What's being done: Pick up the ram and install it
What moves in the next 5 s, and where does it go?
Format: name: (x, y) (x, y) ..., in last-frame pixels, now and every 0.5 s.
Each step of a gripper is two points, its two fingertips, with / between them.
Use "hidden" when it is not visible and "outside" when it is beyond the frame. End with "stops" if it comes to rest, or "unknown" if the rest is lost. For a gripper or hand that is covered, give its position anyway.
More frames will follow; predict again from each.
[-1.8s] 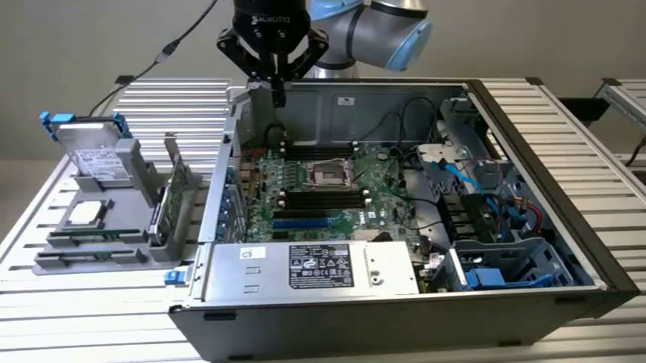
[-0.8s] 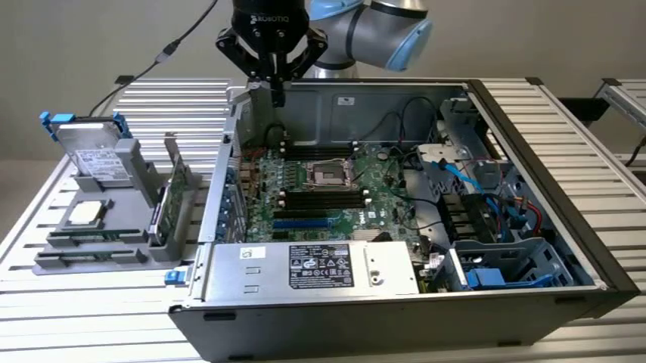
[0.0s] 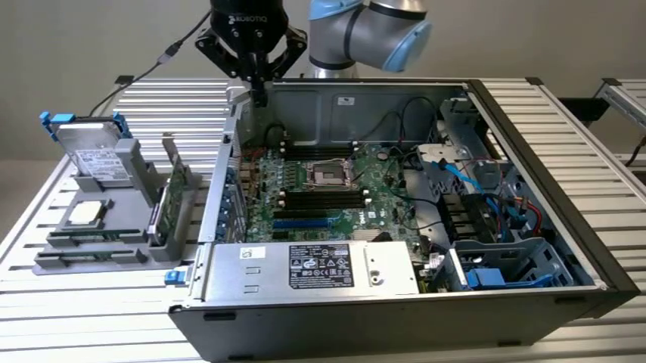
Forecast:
gripper: (261, 102)/(260, 102) (243, 103)/(243, 103) (226, 104)/(226, 104) (208, 105)/(208, 105) (191, 107)/(191, 107) (174, 110)/(174, 110) (156, 113)/(156, 113) (140, 117)/(140, 117) (122, 120)/(122, 120) (104, 124)/(104, 124) (87, 129)/(87, 129)

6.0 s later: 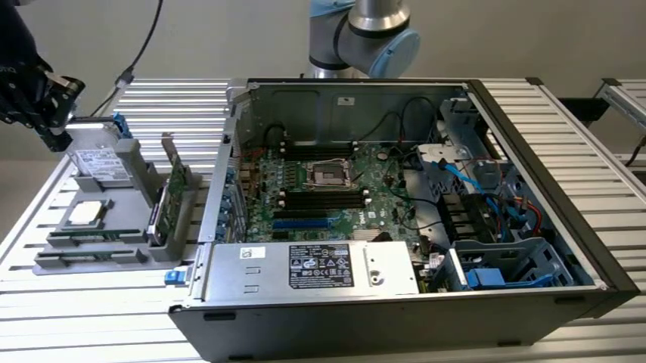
gripper: (61, 144)/(61, 144) (49, 150)/(49, 150) (49, 150)/(49, 150) (49, 150)/(49, 150) (49, 150)/(49, 150) (49, 151)/(48, 151) (48, 152)/(48, 152) stops

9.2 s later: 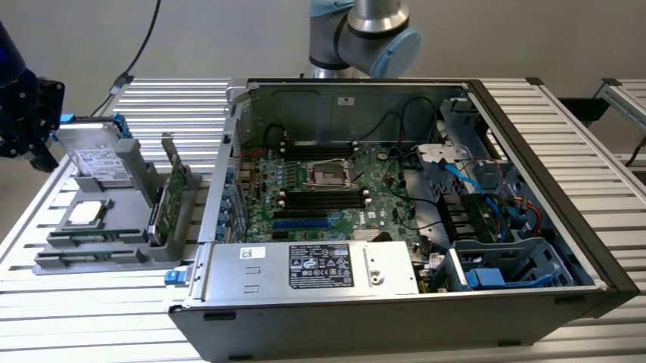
gripper: (47, 165)/(47, 166) (47, 167)/(47, 167) (48, 168)/(48, 168) (48, 169)/(48, 169) (49, 168)/(46, 171) (54, 164)/(43, 178) (57, 171)/(45, 186) (57, 178)/(47, 193) (58, 186)/(48, 201) (59, 193)/(50, 208) (60, 200)/(53, 215)

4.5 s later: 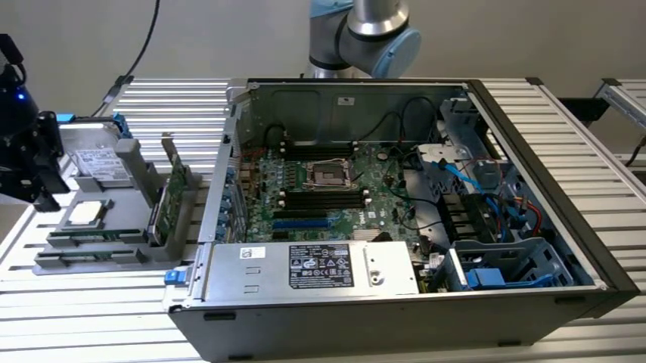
gripper: (59, 193)/(50, 208) (60, 200)/(53, 215) (63, 205)/(56, 221) (66, 209)/(59, 225) (69, 213)/(63, 229) (73, 217)/(67, 233) (76, 221)/(70, 237) (78, 227)/(72, 242) (81, 233)/(76, 249) (90, 237)/(85, 253) (93, 241)/(88, 257)

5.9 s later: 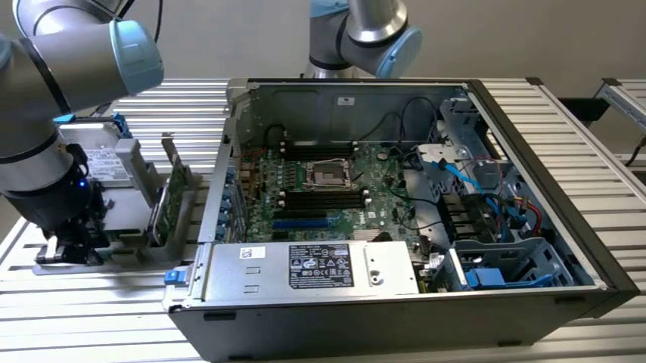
gripper: (99, 247)/(93, 262) (100, 247)/(93, 263) (100, 247)/(94, 263) (99, 250)/(95, 261) (98, 254)/(97, 256) (98, 254)/(97, 256) (98, 254)/(97, 256) (97, 254)/(97, 256) (96, 251)/(95, 253) (94, 249)/(93, 251) (92, 246)/(91, 248)

